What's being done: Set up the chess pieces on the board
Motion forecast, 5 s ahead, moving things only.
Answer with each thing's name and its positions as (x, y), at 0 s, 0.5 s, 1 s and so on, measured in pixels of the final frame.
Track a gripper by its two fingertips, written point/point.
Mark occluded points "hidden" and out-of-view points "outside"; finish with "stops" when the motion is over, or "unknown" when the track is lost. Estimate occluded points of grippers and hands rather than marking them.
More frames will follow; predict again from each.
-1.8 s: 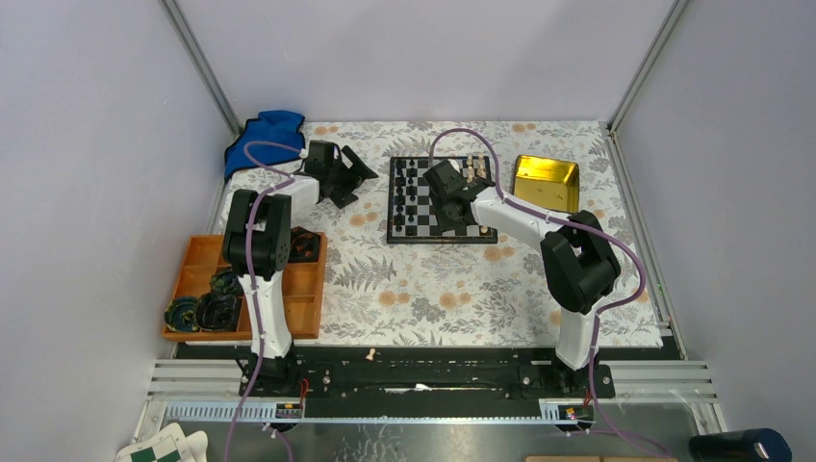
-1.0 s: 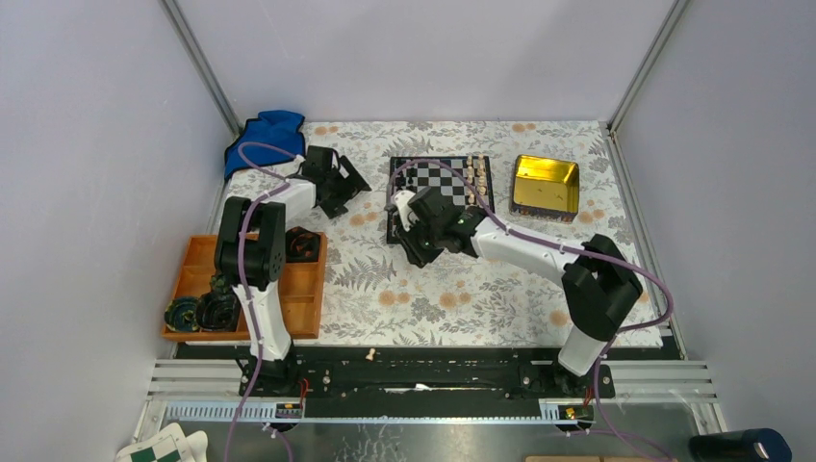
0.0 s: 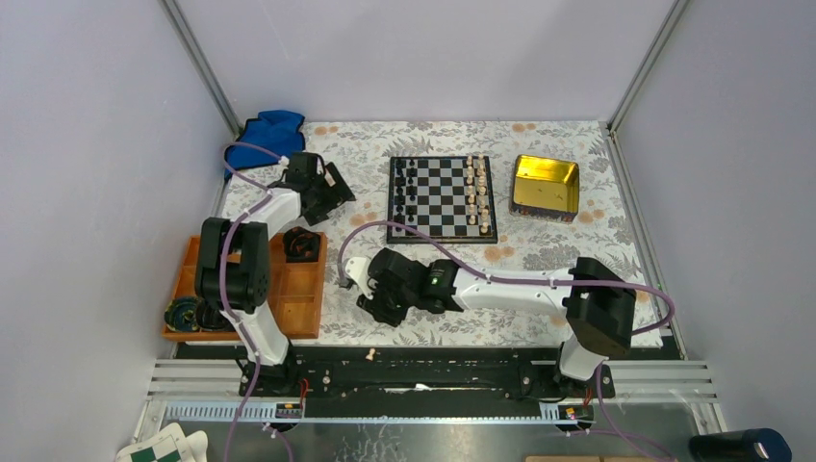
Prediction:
left gripper: (354, 199)/(328, 218) (350, 202)/(322, 220) (346, 203)/(318, 221) (341, 202)/(312, 220) (338, 202)/(310, 219) (338, 203)/(310, 221) stops
right gripper: (383, 323)/(396, 320) (369, 341)/(383, 340) (364, 345)/(378, 345) (362, 354)/(376, 354) (362, 359)/(376, 359) (363, 360)/(377, 359) (365, 360)/(375, 359) (367, 359)/(374, 358) (379, 355)/(386, 353) (406, 335)/(413, 334) (455, 290)/(462, 287)

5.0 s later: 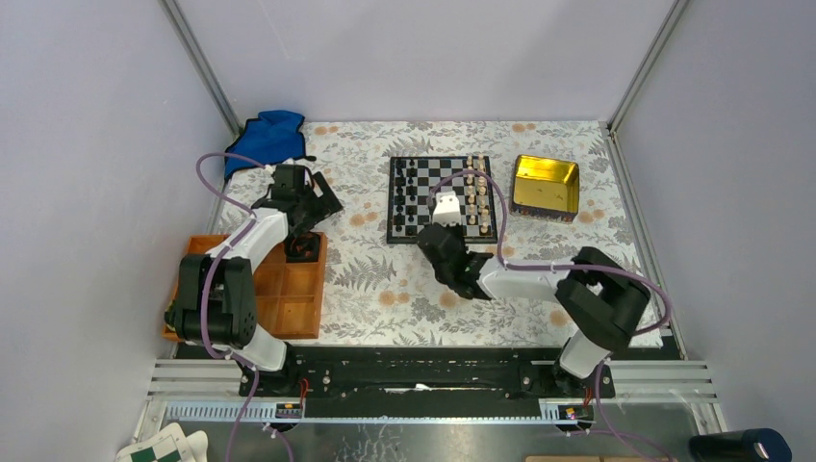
right gripper: (458, 287)/(465, 285) (457, 265)/(464, 263) (456, 254)/(463, 252) (455, 251)/(463, 249) (455, 251)/(463, 249) (456, 253)/(464, 250) (458, 255)/(466, 252) (462, 258)/(470, 256) (463, 251)/(470, 248) (461, 233)/(468, 231) (458, 215)/(466, 214)

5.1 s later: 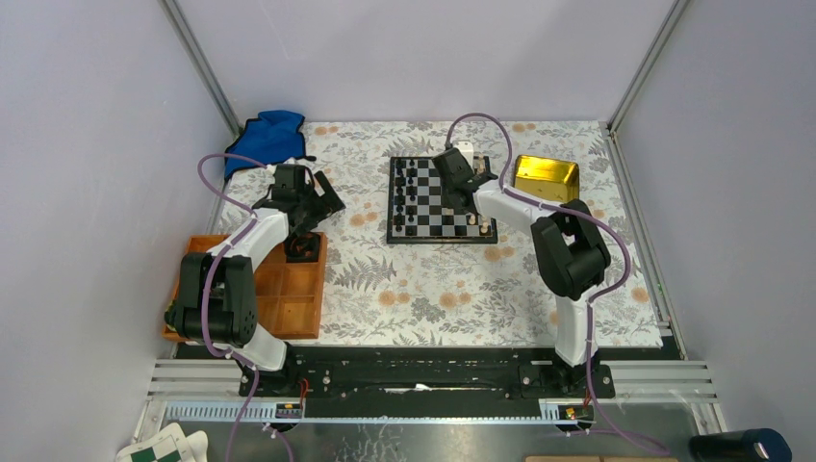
right gripper: (458, 211)/(465, 209) (456, 211)/(464, 209) (456, 211)/(464, 209) (456, 211)/(464, 209) (456, 211)/(465, 209) (460, 211)/(469, 209) (472, 225)/(481, 223) stops

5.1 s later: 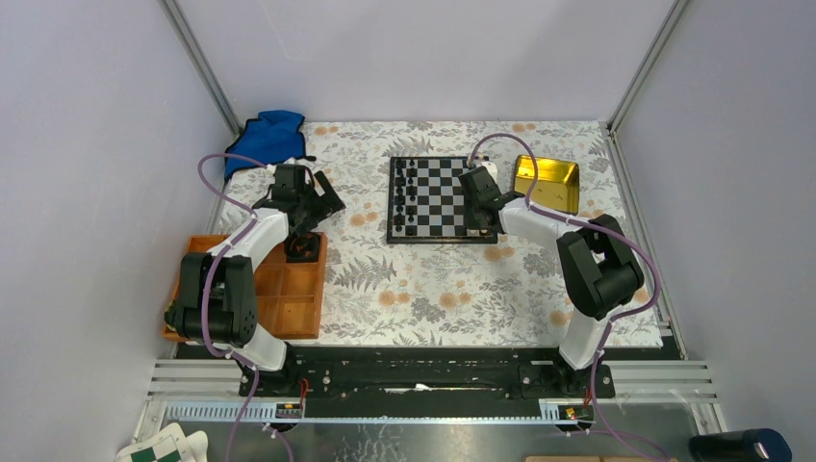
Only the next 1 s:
right gripper: (472, 228)/(482, 227) (476, 222)/(489, 221) (481, 216)/(496, 216)

